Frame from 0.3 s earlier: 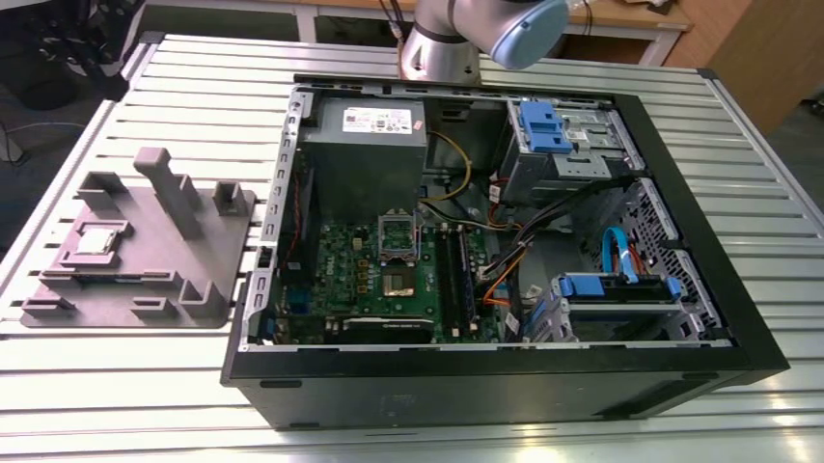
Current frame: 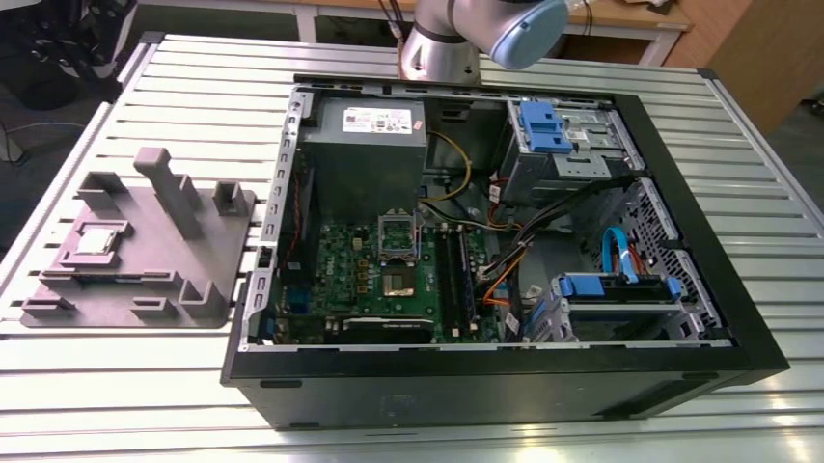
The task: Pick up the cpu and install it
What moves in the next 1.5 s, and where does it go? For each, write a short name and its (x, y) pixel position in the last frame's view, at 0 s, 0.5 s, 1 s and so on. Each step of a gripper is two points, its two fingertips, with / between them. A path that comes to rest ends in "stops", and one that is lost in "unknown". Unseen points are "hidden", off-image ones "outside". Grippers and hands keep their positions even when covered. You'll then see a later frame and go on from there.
gripper: (113, 111)/(113, 111) (104, 115)/(103, 115) (96, 119)/(95, 119) (91, 123)/(90, 123)

